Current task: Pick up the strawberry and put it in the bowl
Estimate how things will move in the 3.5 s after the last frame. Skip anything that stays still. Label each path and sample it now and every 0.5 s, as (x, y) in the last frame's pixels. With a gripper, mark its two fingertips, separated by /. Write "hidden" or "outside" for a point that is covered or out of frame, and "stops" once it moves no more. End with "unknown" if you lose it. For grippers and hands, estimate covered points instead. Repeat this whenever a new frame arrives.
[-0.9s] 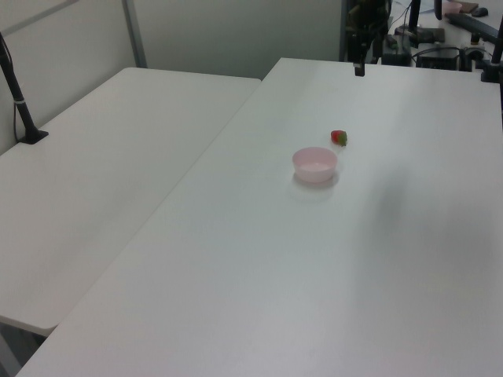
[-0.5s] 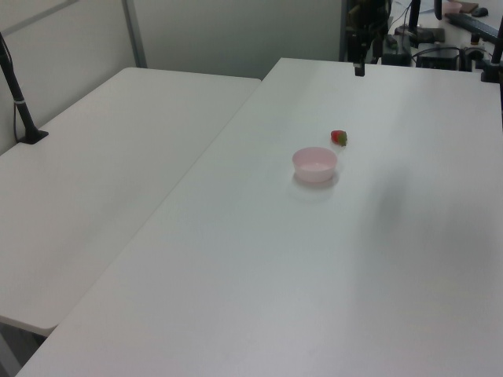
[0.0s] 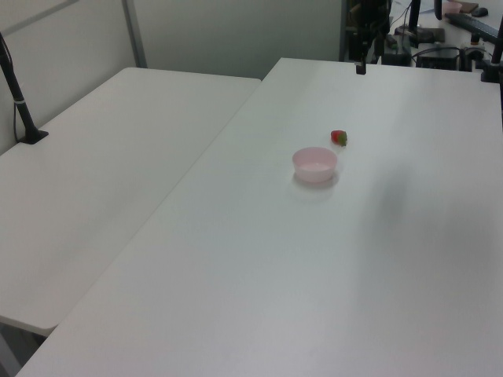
red strawberry: (339, 137) (339, 137) (339, 137) (339, 137) (335, 136) (333, 125) (320, 147) (317, 167)
gripper: (378, 56)/(361, 74) (374, 61)/(354, 74) (364, 97)/(343, 106) (350, 124)/(329, 130) (339, 137)/(327, 140) (343, 118)/(331, 122) (329, 138)/(315, 145) (343, 107)/(320, 121)

